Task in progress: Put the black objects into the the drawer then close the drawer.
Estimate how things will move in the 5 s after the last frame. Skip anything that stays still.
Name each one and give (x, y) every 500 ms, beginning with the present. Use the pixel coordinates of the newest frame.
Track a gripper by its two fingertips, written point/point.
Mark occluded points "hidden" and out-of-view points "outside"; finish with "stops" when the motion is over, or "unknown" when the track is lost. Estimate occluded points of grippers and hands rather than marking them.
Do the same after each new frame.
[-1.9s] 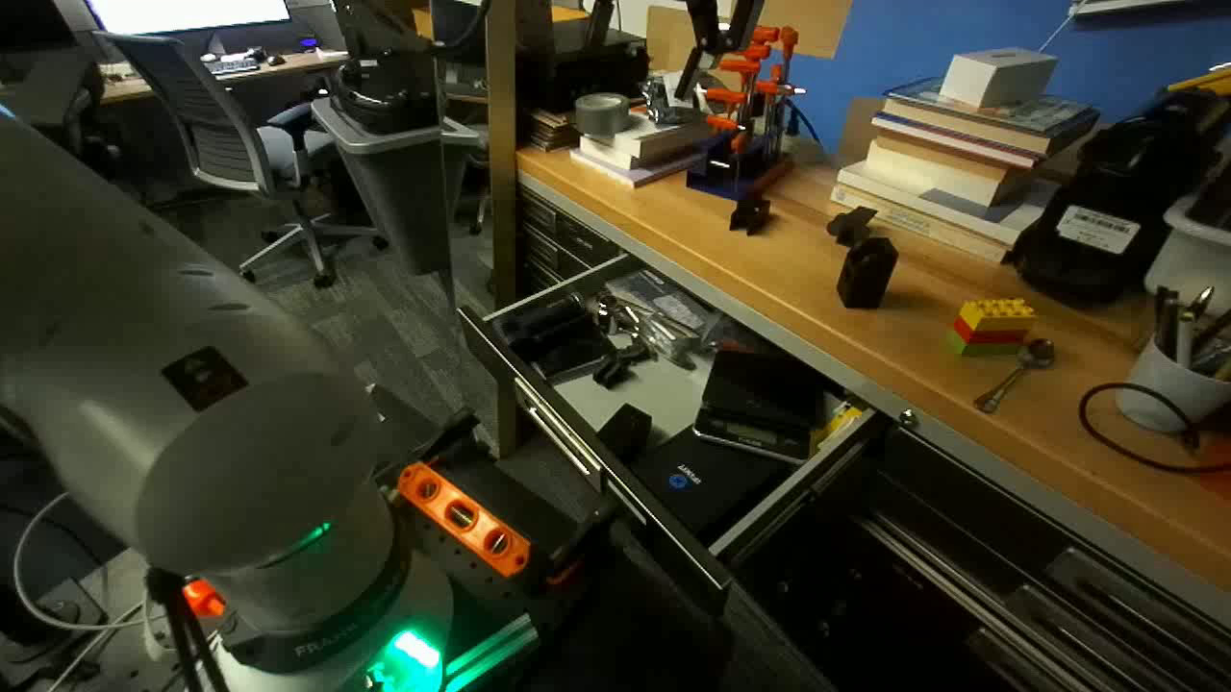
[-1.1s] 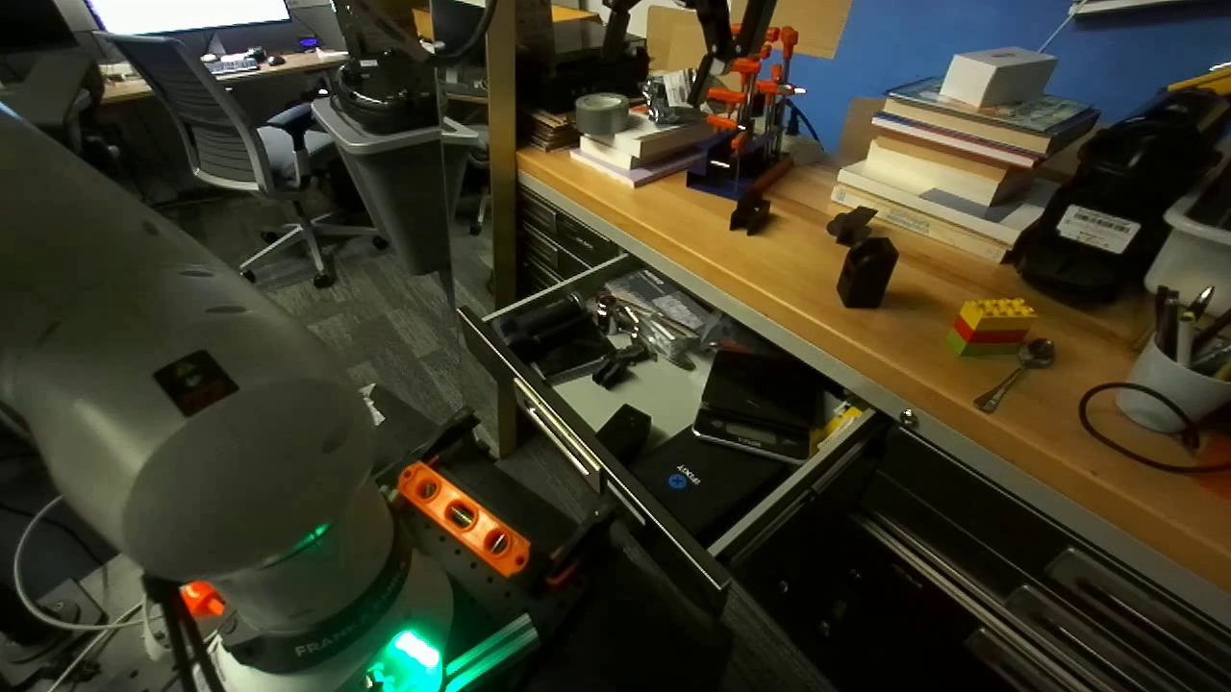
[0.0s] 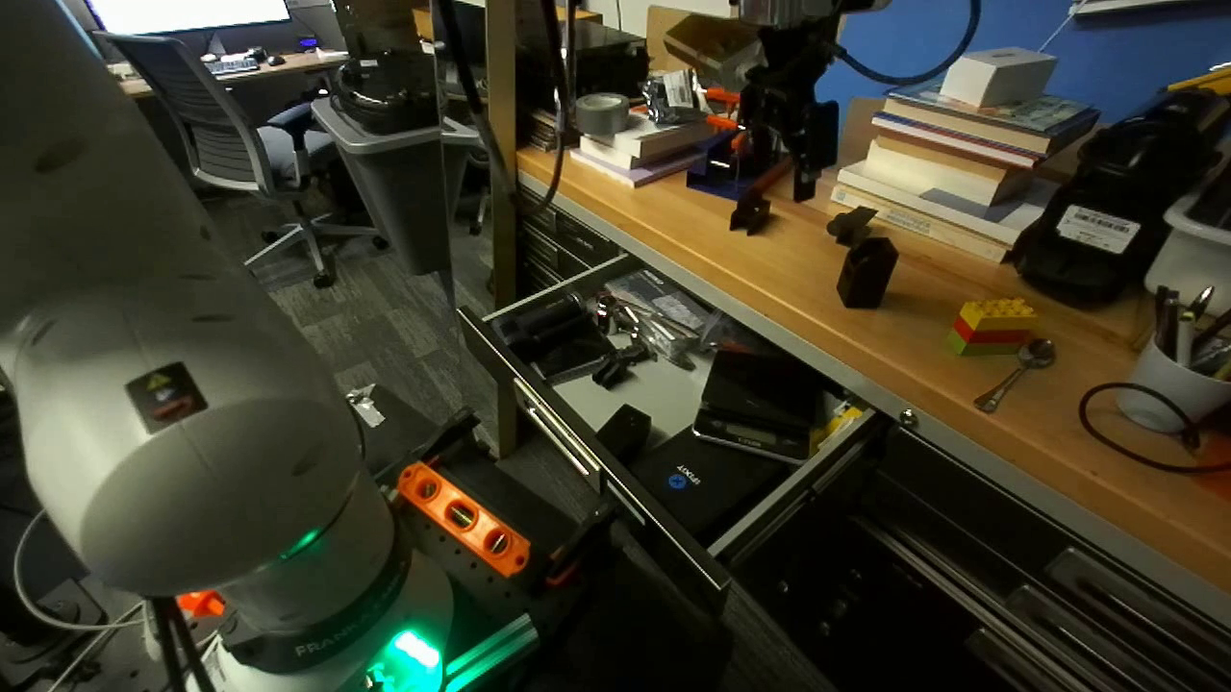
black rectangular box: (866, 273) (866, 273) (866, 273) (866, 273) (866, 273) (866, 273) (799, 274) (727, 278) (655, 318) (611, 345) (582, 349)
gripper: (805, 197)/(765, 168) (807, 251)/(775, 220) (826, 255)/(799, 223) (864, 272)/(839, 238) (874, 285)/(852, 253) (868, 286)/(855, 267) (823, 276)/(804, 257) (740, 289)/(716, 271) (669, 333)/(642, 313) (627, 364)/(600, 343) (589, 365)/(564, 342)

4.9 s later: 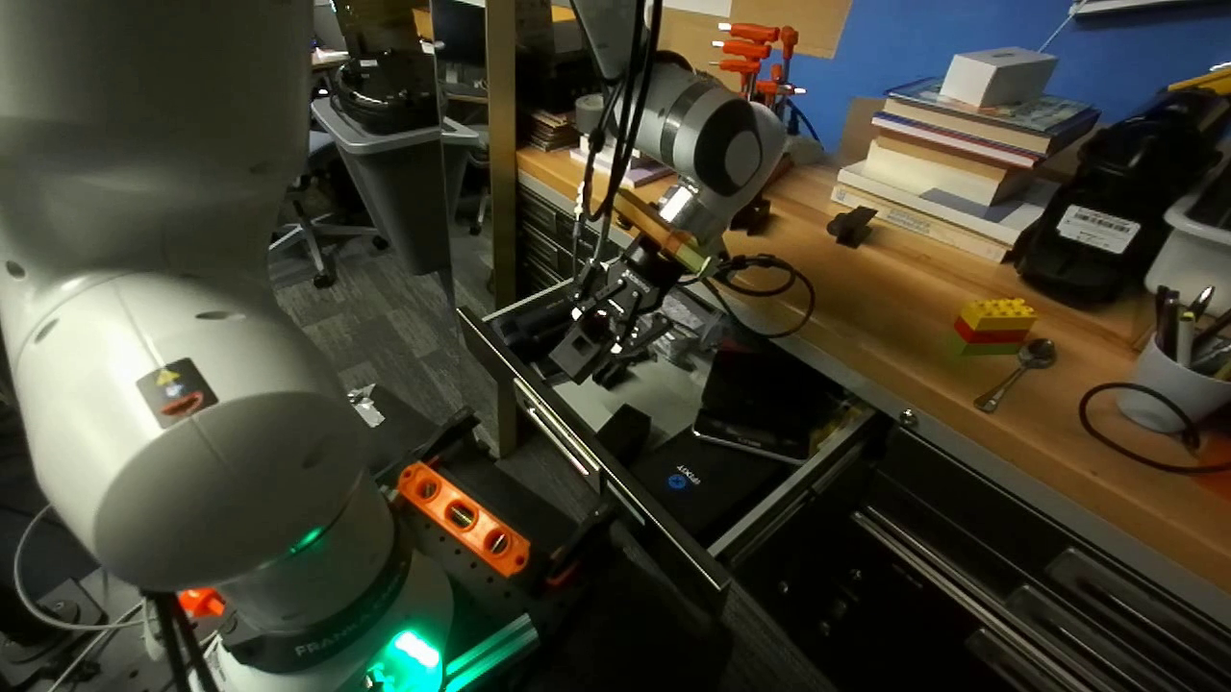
black rectangular box: (583, 348) (582, 350) (585, 356) (596, 367) (604, 379) (607, 394) stops
gripper: (597, 365)/(571, 342) (584, 366)/(560, 343) (598, 370)/(574, 349) (616, 385)/(591, 365) (619, 391)/(589, 368) (636, 392)/(591, 356) (693, 306)/(643, 276) (742, 213)/(689, 194) (757, 205)/(707, 190) (771, 213)/(722, 201) (772, 223)/(737, 214)

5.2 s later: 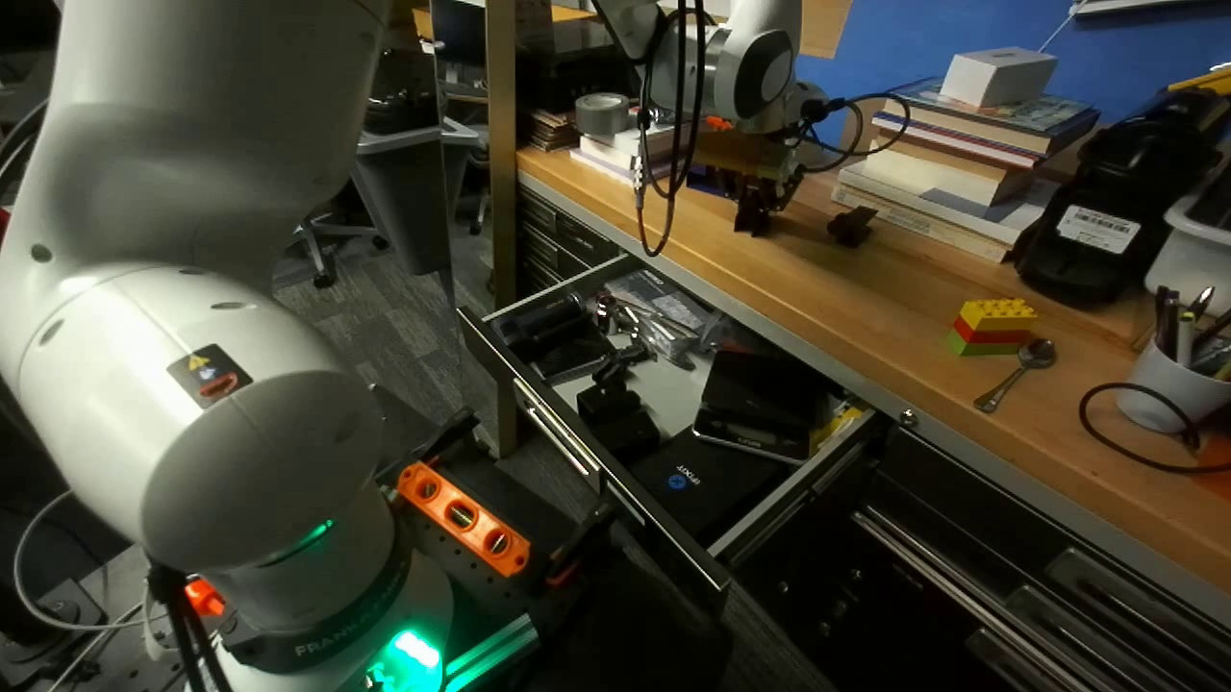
black angular bracket: (752, 217) (749, 224) (736, 251) (713, 293) (694, 330) (694, 344) (690, 356) (682, 367) (675, 379) (680, 382) (683, 386)
gripper: (767, 225)/(743, 219) (763, 231)/(743, 226) (749, 268)/(726, 261) (724, 319)/(701, 310) (705, 348)/(683, 337) (706, 357)/(684, 345) (703, 368)/(681, 357) (698, 383)/(675, 372) (684, 393)/(661, 382) (682, 392)/(660, 382) (695, 393)/(673, 383)

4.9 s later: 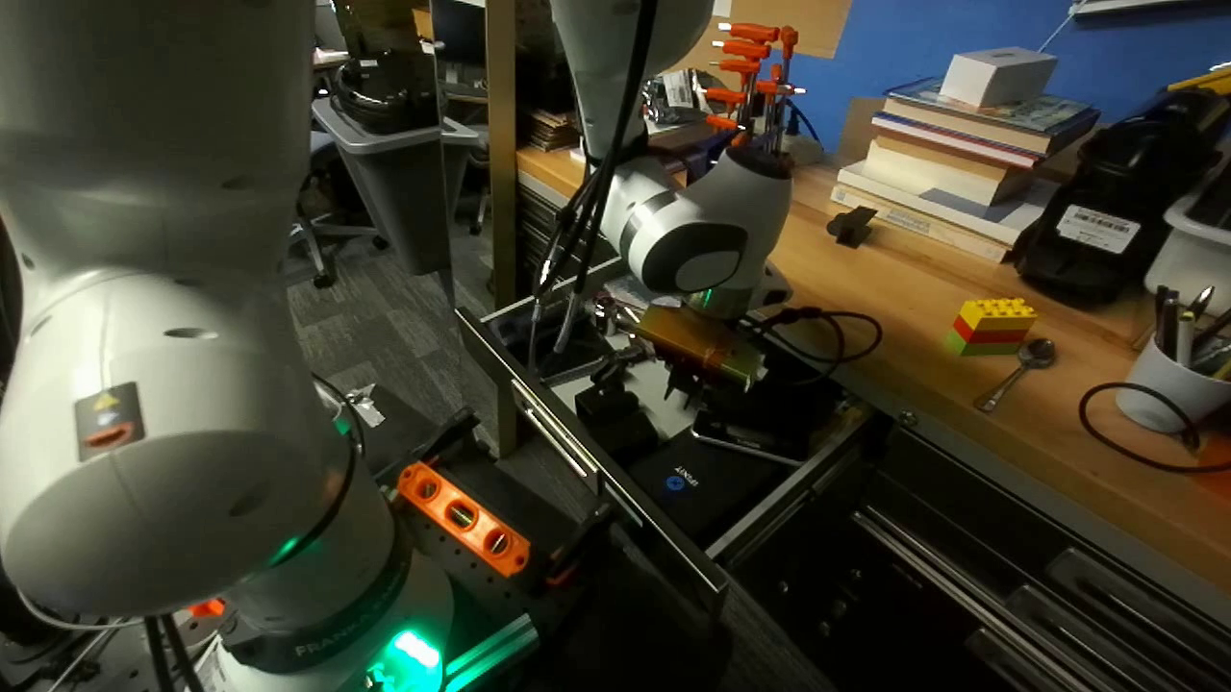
gripper: (695, 393)/(672, 383) (699, 393)/(660, 375) (710, 376)/(656, 352) (750, 297)/(693, 277) (788, 223)/(730, 210) (804, 188)/(748, 180) (833, 197)/(778, 190) (881, 218)/(826, 214) (894, 228)/(839, 224) (895, 235)/(850, 231) (884, 241)/(869, 239)

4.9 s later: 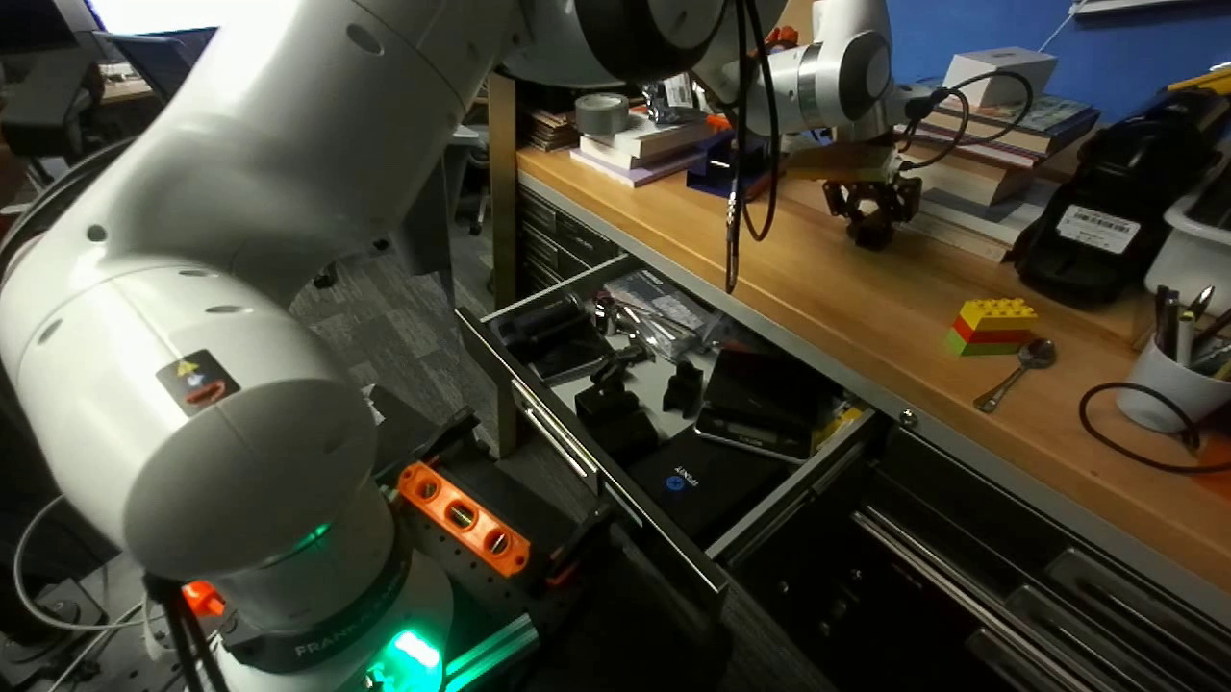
small black clip mount: (869, 231) (841, 235) (806, 241) (736, 258) (673, 277) (661, 305) (649, 333) (646, 349) (646, 360) (640, 369) (640, 369)
gripper: (889, 238)/(866, 236) (866, 244)/(856, 243) (811, 251)/(801, 249) (728, 259)/(718, 256) (673, 293)/(664, 289) (652, 328)/(643, 323) (643, 343)/(635, 339) (641, 359)/(633, 354) (644, 366)/(637, 361) (653, 375)/(626, 355) (673, 358)/(628, 325)

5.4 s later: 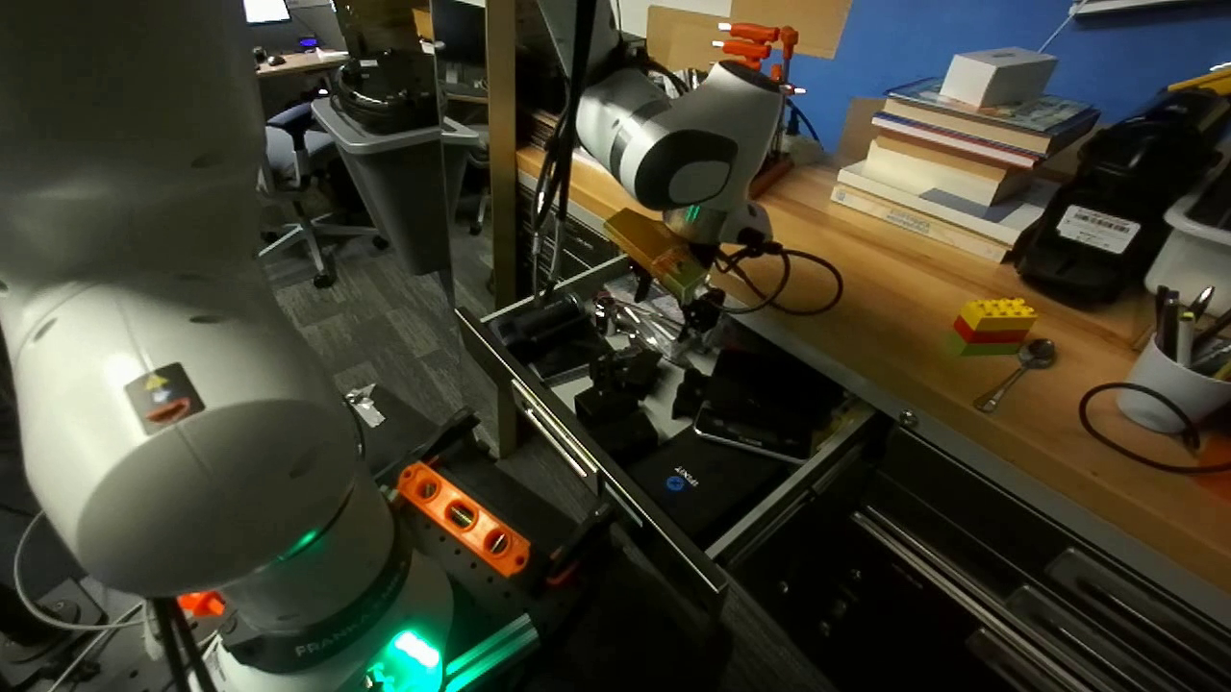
black metal drawer: (658, 413) (658, 413) (658, 413) (658, 413) (658, 413) (658, 413) (664, 410) (673, 406) (687, 398) (705, 388) (724, 377)
gripper: (681, 339)/(640, 303) (673, 359)/(648, 318) (652, 394)/(649, 351) (611, 407)/(637, 372) (584, 429)/(635, 408) (576, 442)/(634, 430) (568, 474)/(624, 461) (601, 498)/(648, 469) (648, 465)/(687, 424) (678, 416)/(707, 370) (695, 393)/(718, 346)

